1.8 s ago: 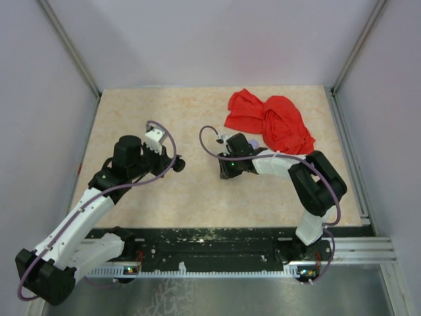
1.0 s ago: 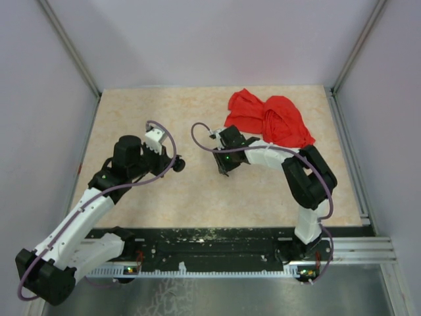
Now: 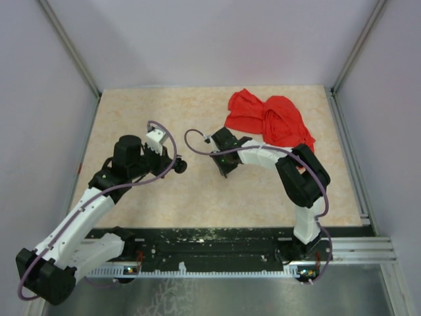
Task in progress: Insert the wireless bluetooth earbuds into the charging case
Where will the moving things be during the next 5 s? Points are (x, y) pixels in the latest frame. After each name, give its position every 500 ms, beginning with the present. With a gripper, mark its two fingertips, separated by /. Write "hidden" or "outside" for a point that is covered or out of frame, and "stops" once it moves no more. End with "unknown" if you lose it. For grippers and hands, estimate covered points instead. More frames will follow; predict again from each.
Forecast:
black round charging case: (180, 165) (185, 169) (192, 169) hidden (201, 164) (203, 164) (205, 165) (205, 166) (205, 169) stops
robot's left gripper: (175, 162)/(176, 163) (181, 165)/(182, 166) (186, 165)/(187, 166) (190, 162)/(191, 163) (194, 161)/(195, 162) (198, 163)/(199, 164) (200, 163)/(201, 164) (200, 165)/(201, 165) stops
robot's right gripper: (222, 173)/(225, 172) (216, 161)/(218, 159) (213, 156)/(215, 153) (211, 155)/(213, 152) (202, 157)/(204, 154) (201, 159)/(203, 156) (202, 159)/(204, 156) (202, 161)/(204, 158) (204, 167)/(205, 164) (204, 169)/(205, 166) (202, 171)/(208, 159)

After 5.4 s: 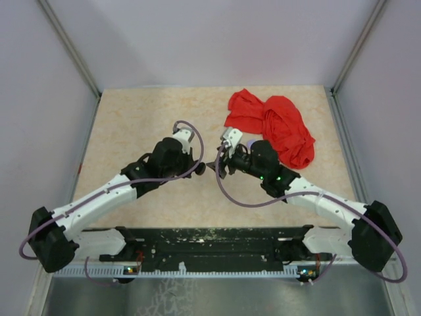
black round charging case: (199, 169) (176, 161) (167, 161) (159, 161) (160, 161) (164, 163) (166, 163) stops
robot's left gripper: (194, 164)/(195, 165) (171, 159)/(172, 159) (154, 160)/(155, 160) (152, 159)/(153, 159) (153, 160)/(154, 160) (158, 160)/(159, 160) (162, 161)/(163, 161) stops
robot's right gripper: (207, 163)/(217, 149) (198, 163)/(208, 152) (182, 158)/(189, 150) (171, 160)/(177, 154) (174, 157)/(176, 154) (189, 163)/(191, 161) (218, 168)/(220, 167) (217, 175)/(223, 170) (215, 181)/(221, 175) (218, 179)/(220, 177) (217, 182)/(218, 181)

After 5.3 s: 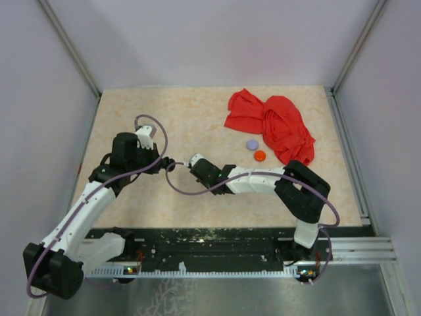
robot's right gripper: (216, 185)/(218, 183) (218, 178)/(221, 175) (218, 178)/(221, 175) (219, 175)/(220, 174) (215, 179)/(216, 178) (213, 183)/(213, 183) (209, 191)/(210, 189) (224, 163)/(227, 160) (230, 134)/(236, 129) (228, 133)/(231, 130) (232, 139)/(234, 137)

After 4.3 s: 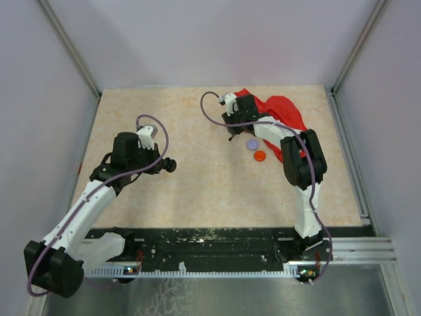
black round charging case: (170, 165) (170, 166) (170, 166) (170, 166) (171, 166) (171, 166) (172, 167) (175, 168) (185, 169) (194, 165) (198, 165)
black wireless earbud: (231, 138) (230, 140) (230, 143) (230, 144) (230, 144) (230, 144) (230, 146) (231, 149) hidden hidden hidden
robot's left gripper: (165, 163)/(165, 163) (165, 163)/(166, 164) (166, 164)/(166, 164) (166, 164)/(167, 164) (166, 164)/(167, 164) (166, 164)/(167, 164) (167, 164)/(167, 164) (170, 166)/(170, 166) (182, 167)/(183, 167) (190, 163)/(191, 163) (198, 161)/(199, 161)
robot's right gripper: (228, 131)/(232, 128) (230, 135)/(232, 133) (233, 145)/(236, 144) (229, 146)/(233, 144) (227, 139)/(232, 137) (228, 142)/(232, 141) (228, 141)/(232, 140) (227, 148)/(230, 147) (212, 145)/(214, 143) (200, 157)/(202, 154) (195, 168)/(197, 164)

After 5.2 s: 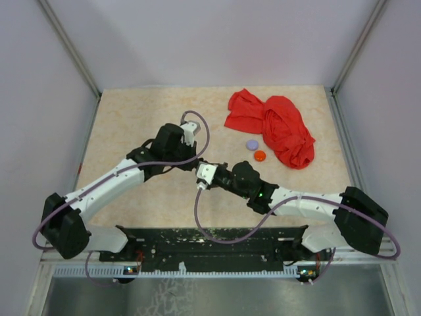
robot's right gripper: (196, 166)/(197, 163) (197, 163)/(198, 160) (198, 164)/(199, 160) (197, 165)/(198, 161) (196, 168)/(197, 165) (197, 169)/(198, 166) (199, 167)/(200, 164) (199, 168)/(200, 165) (197, 172)/(198, 165) (198, 176)/(202, 162) (207, 163)/(216, 148)

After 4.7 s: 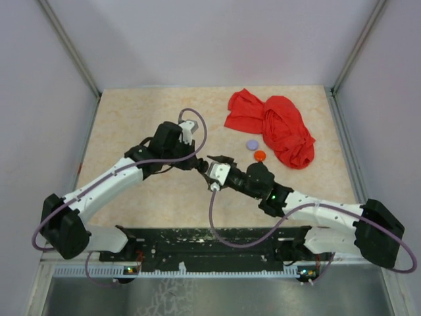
black round charging case: (201, 165) (199, 159) (199, 156) (201, 155) (202, 156) (202, 157) (201, 159) (201, 159) (201, 161) (204, 160) (218, 154)
robot's left gripper: (197, 163)/(198, 163) (193, 156)/(193, 157) (194, 154)/(195, 154) (196, 152)/(197, 152) (199, 153)/(199, 153) (192, 151)/(197, 153) (187, 149)/(195, 155) (198, 156)/(200, 162) (197, 156)/(198, 160) (194, 157)/(197, 162) (159, 152)/(177, 154)
robot's right gripper: (201, 171)/(207, 156) (209, 161)/(217, 148) (204, 162)/(210, 152) (204, 159)/(207, 151) (206, 157)/(206, 153) (206, 158)/(206, 156) (206, 159)/(205, 157) (204, 160)/(204, 157) (204, 160)/(203, 158) (205, 158)/(205, 156) (221, 155)/(223, 155)

